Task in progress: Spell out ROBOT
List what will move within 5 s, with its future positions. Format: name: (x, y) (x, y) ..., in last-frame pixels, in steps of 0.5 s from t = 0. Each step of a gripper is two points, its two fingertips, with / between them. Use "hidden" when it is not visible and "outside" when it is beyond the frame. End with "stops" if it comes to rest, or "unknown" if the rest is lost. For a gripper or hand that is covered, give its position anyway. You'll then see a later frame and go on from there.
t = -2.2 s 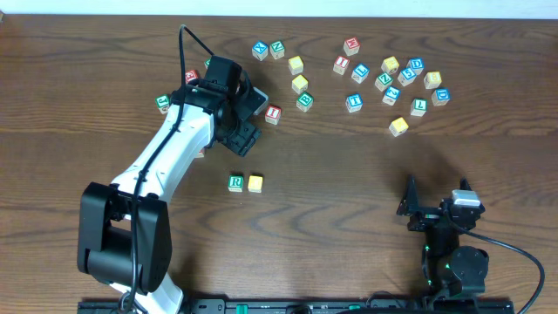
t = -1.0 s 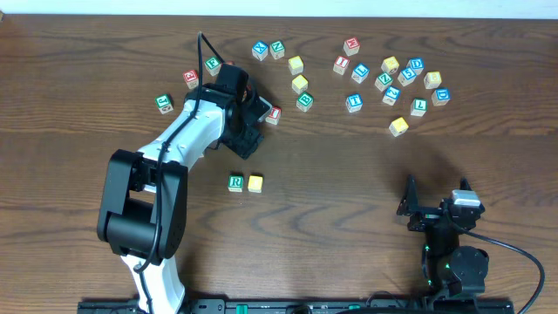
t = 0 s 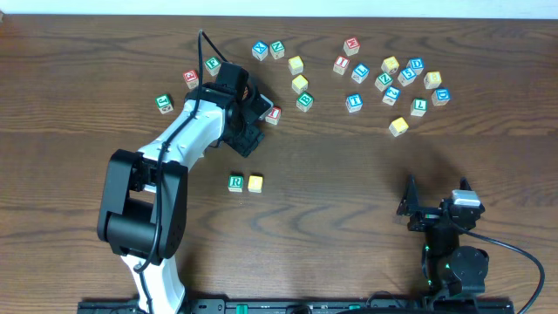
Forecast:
robot's left gripper: (236, 130)/(254, 146) (236, 128)/(254, 145) (237, 133)/(253, 148) (239, 136)/(250, 146) (242, 138)/(248, 144) (241, 131)/(248, 137) (243, 108)/(252, 112) (283, 129)/(292, 134) (291, 144)/(301, 147) (305, 166)/(314, 170) (298, 178)/(307, 181)

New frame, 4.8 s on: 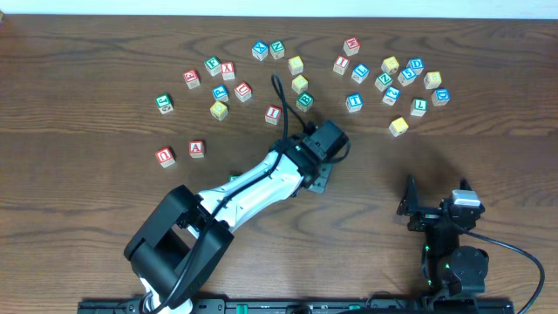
robot's left gripper: (302, 171)/(312, 175) (297, 177)/(306, 180) (290, 181)/(299, 183) (287, 181)/(301, 184) (285, 179)/(305, 183) (286, 171)/(308, 177) (278, 129)/(303, 135) (204, 97)/(238, 105) (177, 101)/(214, 115) (160, 104)/(197, 116) (158, 108)/(199, 122)

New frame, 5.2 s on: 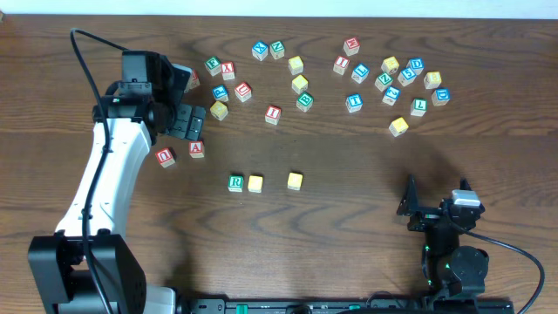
robot's left gripper: (155, 108)/(197, 121) (131, 110)/(174, 120) stops
robot's right gripper: (411, 176)/(458, 179) (411, 176)/(458, 179) (411, 175)/(458, 178) (387, 185)/(430, 180) (382, 118)/(425, 114) (361, 96)/(402, 93) (327, 56)/(375, 58) (305, 91)/(347, 85) (297, 102)/(332, 83) (299, 109)/(331, 91) (295, 109)/(326, 89)

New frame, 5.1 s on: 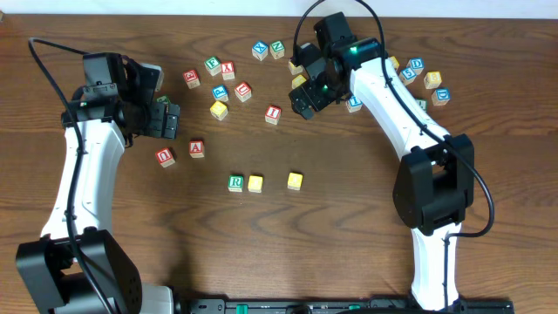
robot's right gripper: (295, 108)/(326, 88) (295, 107)/(325, 87) (295, 115)/(321, 96) (294, 110)/(316, 90) (294, 107)/(314, 87) (295, 112)/(311, 95) (297, 110)/(310, 96) (301, 108)/(312, 97) (300, 108)/(310, 99) stops

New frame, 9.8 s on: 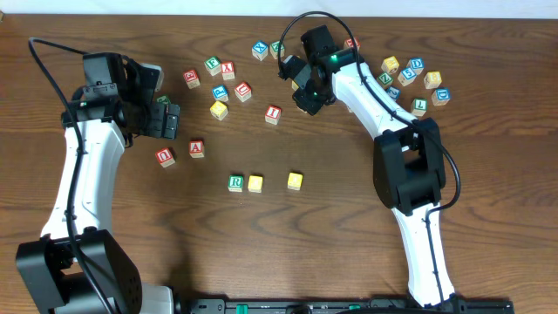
robot's right gripper: (301, 106)/(308, 98) (299, 93)/(307, 85) (299, 94)/(308, 85) (298, 95)/(308, 84) (296, 97)/(308, 85) (297, 102)/(309, 89) (299, 108)/(309, 96) (299, 106)/(308, 97) stops

